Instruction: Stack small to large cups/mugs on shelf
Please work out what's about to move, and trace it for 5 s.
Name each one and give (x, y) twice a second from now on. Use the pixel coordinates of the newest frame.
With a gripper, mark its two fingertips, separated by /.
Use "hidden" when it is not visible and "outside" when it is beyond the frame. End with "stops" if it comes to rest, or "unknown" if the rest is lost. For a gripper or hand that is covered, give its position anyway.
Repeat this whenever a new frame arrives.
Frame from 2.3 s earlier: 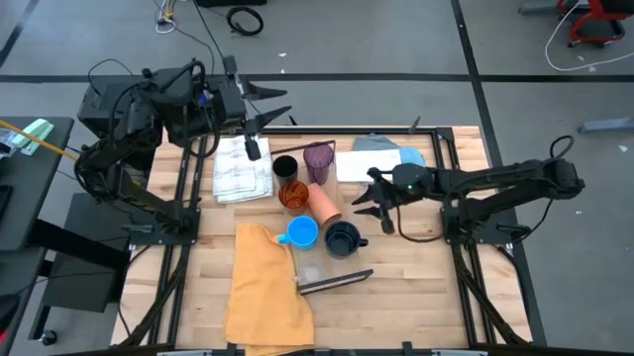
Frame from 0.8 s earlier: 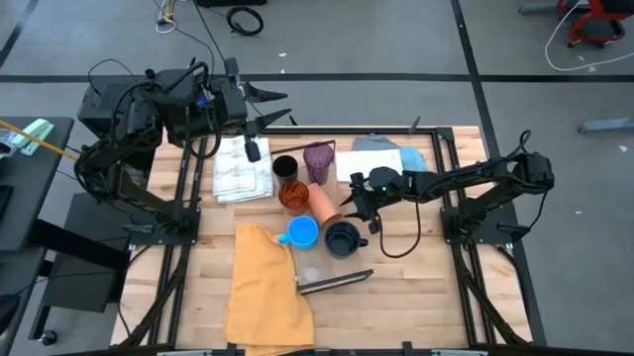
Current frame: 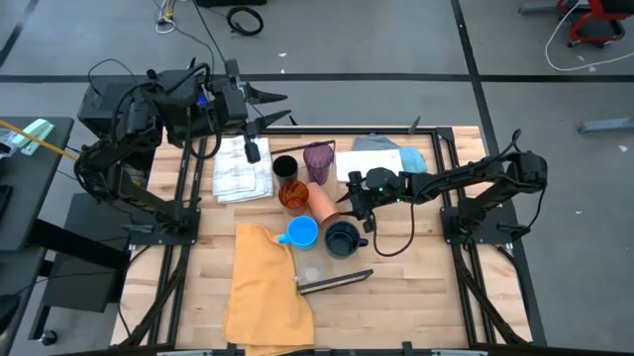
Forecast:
peach plastic cup: (323, 205) (322, 203) (321, 203) (325, 216) (325, 209) (331, 203) (336, 198) stops
amber translucent cup: (293, 198) (292, 198) (290, 200) (248, 225) (241, 204) (241, 206) (241, 209) stops
bright blue mug: (301, 233) (301, 233) (301, 233) (300, 255) stops
clear plastic cup: (311, 271) (311, 271) (311, 271) (317, 286) stops
robot's left gripper: (287, 97)/(290, 110) (287, 99)/(290, 112) (287, 99)/(290, 111) (287, 99)/(290, 111) (287, 100)/(290, 112) (287, 101)/(290, 112) (287, 100)/(290, 112) (287, 99)/(289, 111) (287, 99)/(289, 111) (285, 95)/(288, 106) (282, 87)/(285, 97)
robot's right gripper: (339, 213)/(336, 202) (339, 210)/(337, 200) (340, 207)/(339, 203) (341, 202)/(341, 202) (342, 195)/(342, 194) (353, 186)/(353, 186) (367, 168)/(367, 168) (360, 187)/(360, 187) (361, 187)/(361, 187) (358, 192)/(358, 192) (356, 195)/(356, 195)

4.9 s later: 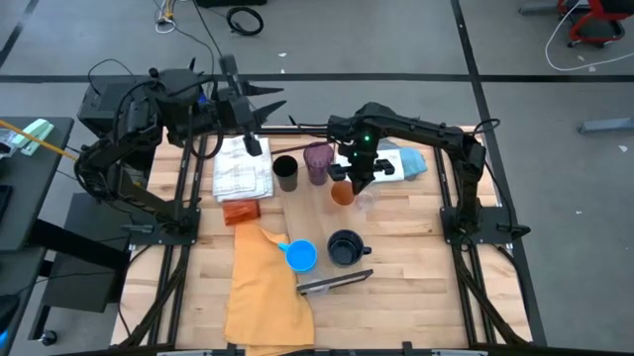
robot's left gripper: (282, 89)/(285, 100) (279, 80)/(282, 91) (279, 80)/(282, 91) (278, 80)/(281, 90) (278, 80)/(281, 91) (280, 110)/(282, 121) (269, 146)/(275, 157) (264, 138)/(279, 141) (318, 142)/(316, 141) (271, 137)/(269, 136) (238, 158)/(243, 151)
robot's right gripper: (356, 194)/(356, 194) (353, 199)/(353, 199) (348, 195)/(348, 195) (346, 195)/(348, 195) (339, 191)/(344, 190) (357, 150)/(360, 148) (439, 106)/(442, 103) stops

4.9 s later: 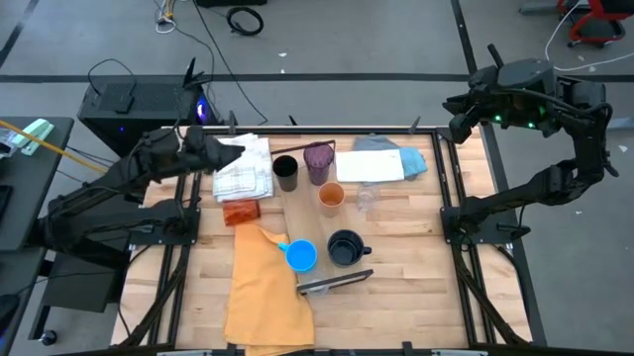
amber translucent cup: (241, 212) (241, 212) (241, 212) (241, 212) (241, 212) (242, 212) (255, 209) (260, 205) (256, 195) (252, 190) (249, 199)
robot's left gripper: (243, 154)/(246, 148) (228, 176)/(237, 169) (216, 200)/(227, 194) (224, 206)/(236, 201) (216, 207)/(227, 203) (217, 210)/(229, 209) (234, 205)/(246, 204) (243, 207)/(250, 208) (248, 206)/(248, 206) (251, 204)/(251, 204) (229, 206)/(230, 206)

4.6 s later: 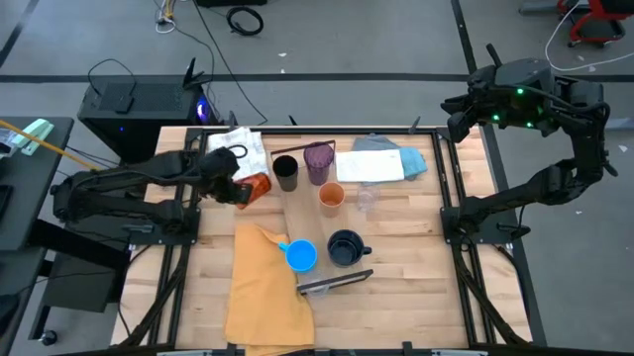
amber translucent cup: (252, 190) (248, 201) (263, 204) (283, 204) (282, 197) (282, 184) (282, 195) (274, 200) (290, 207) (297, 205) (298, 206)
robot's left gripper: (247, 202)/(247, 202) (227, 212)/(228, 213) (262, 214)/(262, 214) (262, 213)/(262, 213) (254, 202)/(254, 203) (258, 186)/(258, 186) (259, 190)/(259, 191) (254, 194)/(254, 195) (270, 199)/(270, 199) (277, 196)/(277, 196) (279, 198)/(279, 198)

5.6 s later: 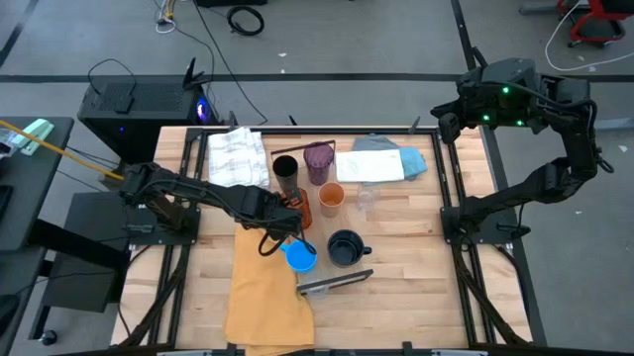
robot's left gripper: (279, 200)/(278, 200) (280, 201)/(278, 202) (279, 202)/(278, 203) (282, 201)/(277, 204) (284, 200)/(275, 206) (288, 197)/(276, 205) (288, 185)/(278, 193) (295, 166)/(288, 175) (309, 102)/(314, 121) (326, 144)/(327, 161) (316, 120)/(318, 138)
robot's right gripper: (430, 113)/(433, 111) (430, 113)/(433, 111) (429, 114)/(432, 112) (429, 114)/(432, 112) (429, 114)/(432, 112) (429, 115)/(432, 112) (429, 115)/(432, 112) (425, 123)/(427, 121) (411, 149)/(412, 146) (375, 226)/(373, 224) (343, 254)/(342, 252)

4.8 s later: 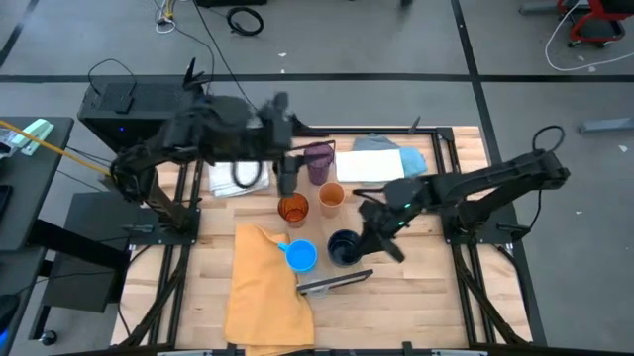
dark navy mug: (346, 248) (346, 248) (346, 248) (346, 248) (346, 248) (343, 243) (340, 237) stops
robot's left gripper: (328, 138)/(329, 156) (272, 98)/(275, 110) (205, 65)/(207, 70) (211, 70)/(213, 75) (211, 69)/(213, 75) (211, 69)/(213, 75) (211, 70)/(213, 75) (212, 72)/(214, 77) (213, 74)/(215, 78) (218, 83)/(220, 88) (254, 168)/(250, 180)
robot's right gripper: (355, 255)/(354, 253) (341, 241)/(341, 241) (340, 250)/(340, 250) (339, 245)/(339, 245) (337, 242)/(337, 242) (335, 231)/(335, 231) (333, 225)/(333, 225) (332, 229)/(332, 228) (337, 222)/(337, 219) (363, 217)/(364, 214) (382, 192)/(383, 189)

